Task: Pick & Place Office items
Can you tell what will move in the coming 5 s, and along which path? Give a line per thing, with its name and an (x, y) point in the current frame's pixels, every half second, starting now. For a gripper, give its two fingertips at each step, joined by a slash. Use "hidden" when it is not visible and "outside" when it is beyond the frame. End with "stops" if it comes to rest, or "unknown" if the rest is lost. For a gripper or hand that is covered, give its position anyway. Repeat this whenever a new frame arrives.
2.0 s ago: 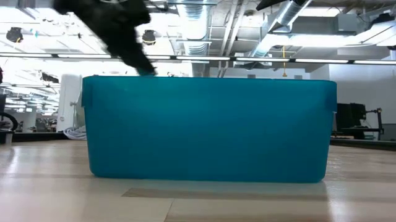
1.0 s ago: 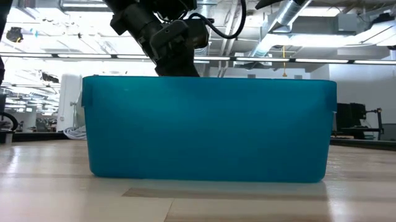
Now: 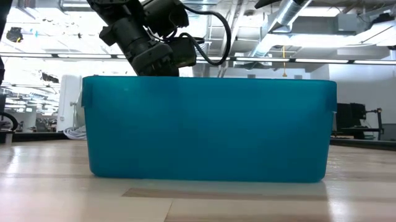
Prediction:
robot's left gripper: (188, 121)/(188, 118) (187, 111)/(187, 107) (153, 92)/(147, 85) (22, 24)/outside outside outside outside outside outside outside (16, 87)/(28, 77)
robot's right gripper: outside/(255, 7) outside/(255, 8) outside/(255, 8) outside/(253, 8) outside/(253, 4) outside outside outside stops

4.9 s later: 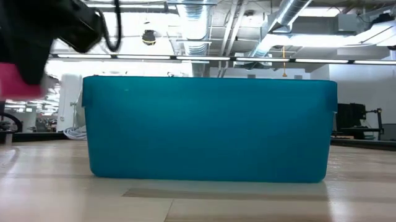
pink box: (19, 81) (76, 70) (154, 74) (186, 74) hidden hidden hidden hidden hidden hidden hidden
robot's left gripper: (16, 98)/(30, 86) (75, 80)/(82, 67) (168, 79)/(172, 68) (194, 81)/(197, 69) (183, 107)/(187, 97) (176, 113)/(181, 101) (178, 102)/(183, 85) (177, 18)/(178, 1) outside outside outside
robot's right gripper: outside outside outside outside outside outside outside/(274, 3) (320, 23)/(328, 31) outside outside outside

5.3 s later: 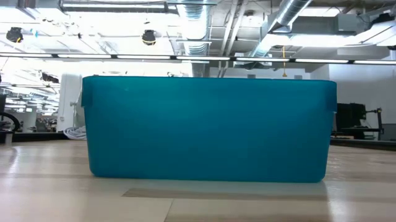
robot's right gripper: outside outside outside outside outside outside outside outside (298, 49)/(307, 57) (201, 35)/(211, 45) (216, 98)/(224, 103)

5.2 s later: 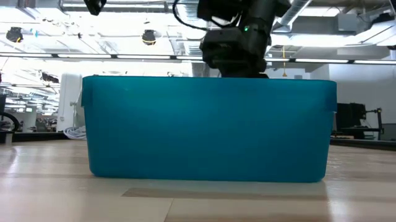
robot's left gripper: outside outside (118, 50)/(115, 38) (101, 69)/(98, 64) (106, 75)/(104, 69) (104, 78)/(103, 70) (104, 79)/(103, 71) (104, 79)/(103, 71) (104, 79)/(103, 71) stops
robot's right gripper: (226, 111)/(234, 115) (228, 107)/(239, 114) (250, 69)/(262, 75) (260, 72)/(271, 77) (272, 107)/(285, 109) (256, 134)/(271, 134) (254, 139)/(269, 139) (267, 146)/(274, 146) (248, 105)/(254, 107) (242, 75)/(244, 81) (230, 101)/(231, 109)

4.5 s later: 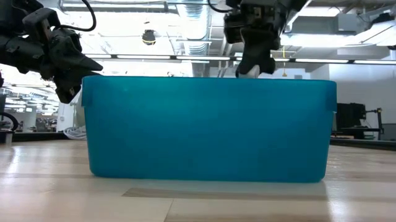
robot's left gripper: (104, 79)/(103, 71) (106, 76)/(104, 68) (105, 77)/(104, 69) (106, 77)/(104, 69) (106, 76)/(105, 68) (106, 76)/(105, 68) (106, 76)/(105, 68) (106, 76)/(105, 68) (106, 76)/(105, 68) (106, 76)/(105, 68) (103, 56)/(99, 51)
robot's right gripper: (242, 75)/(244, 81) (230, 101)/(231, 109) (211, 96)/(214, 113) (210, 62)/(212, 80) (274, 74)/(273, 91) (298, 72)/(294, 90) (311, 70)/(301, 78) (336, 38)/(312, 54) (325, 47)/(307, 63) stops

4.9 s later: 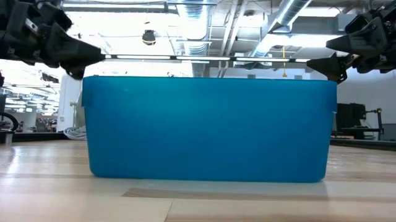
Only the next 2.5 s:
robot's left gripper: (105, 59)/(101, 54) (102, 37)/(98, 31) (104, 43)/(100, 38) (106, 49)/(101, 44) stops

